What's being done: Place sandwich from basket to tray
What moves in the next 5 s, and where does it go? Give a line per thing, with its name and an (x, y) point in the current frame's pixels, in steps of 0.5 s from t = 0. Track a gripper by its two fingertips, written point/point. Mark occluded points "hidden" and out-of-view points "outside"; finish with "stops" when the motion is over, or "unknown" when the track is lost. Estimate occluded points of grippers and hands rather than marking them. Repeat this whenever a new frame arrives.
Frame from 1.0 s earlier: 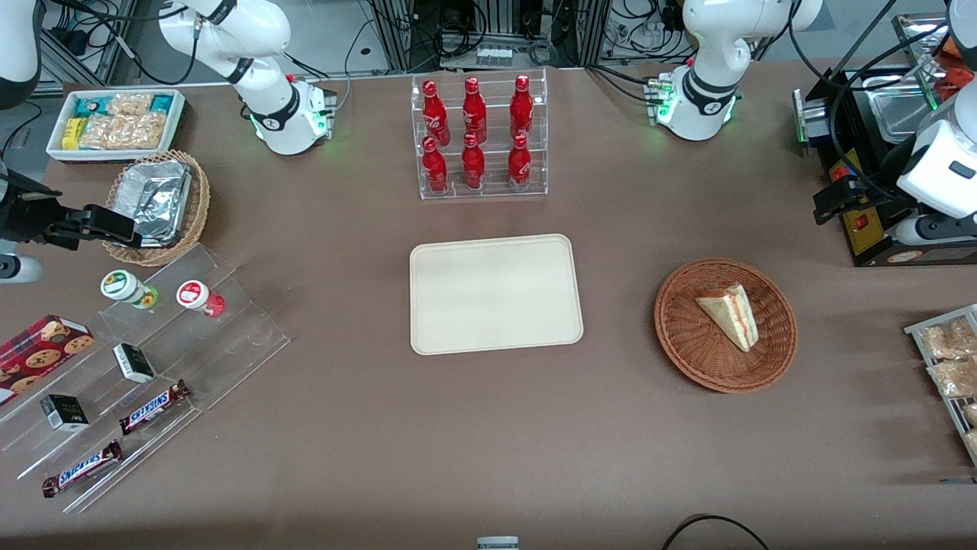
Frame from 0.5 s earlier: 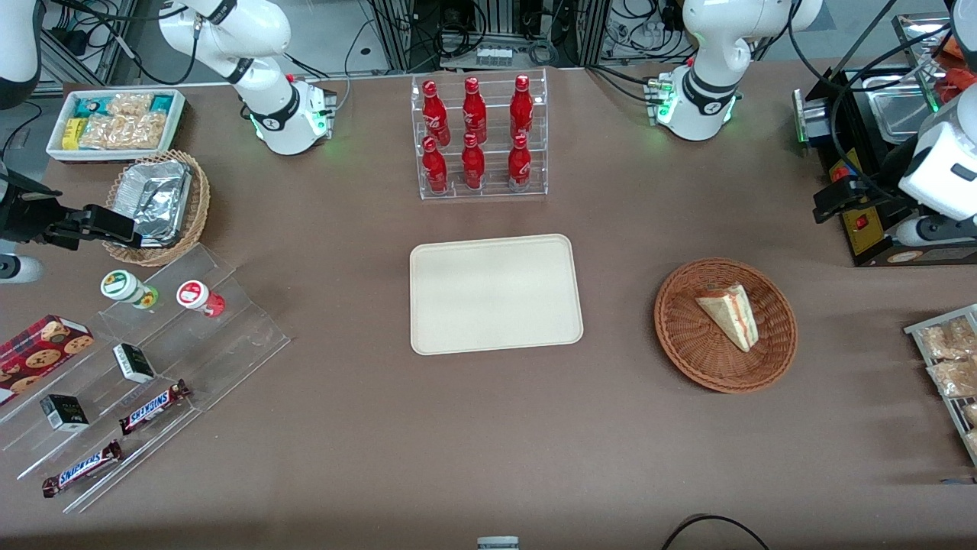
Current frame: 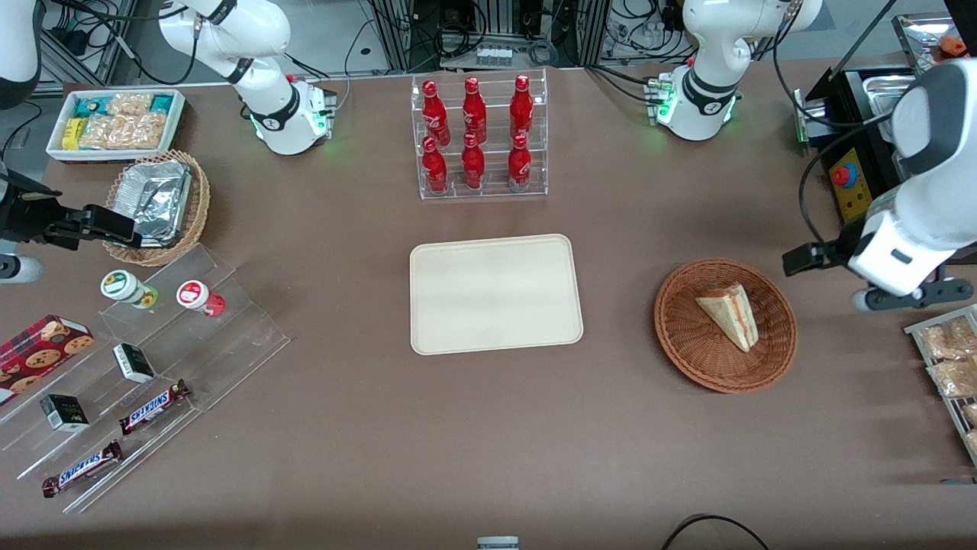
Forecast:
triangular sandwich: (731, 315) (731, 315) (731, 315) (731, 315) (731, 315) (731, 315) (743, 315) (674, 309) (600, 303) (527, 299) (496, 287)
gripper: (788, 272)/(842, 264) (748, 309)/(791, 291) (723, 308)/(760, 290) (719, 308)/(755, 290) (715, 308)/(750, 291) (724, 307)/(738, 300) (738, 301)/(746, 297) (702, 285)/(711, 281) (586, 277)/(595, 275) (520, 279)/(528, 278) (492, 270)/(500, 270)

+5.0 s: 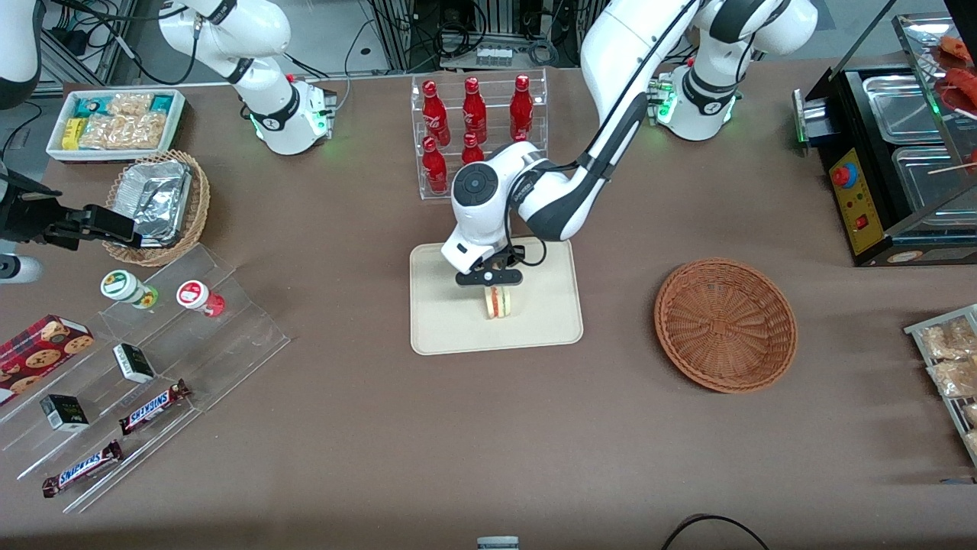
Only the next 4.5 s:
gripper: (492, 271)/(500, 270) (490, 267)/(499, 267) (480, 271)/(510, 269) (523, 273)/(570, 261) (639, 239)/(695, 224) (730, 229)/(792, 217) (797, 191)/(860, 179) (822, 186)/(886, 180) (828, 209)/(892, 203) (830, 217)/(894, 211)

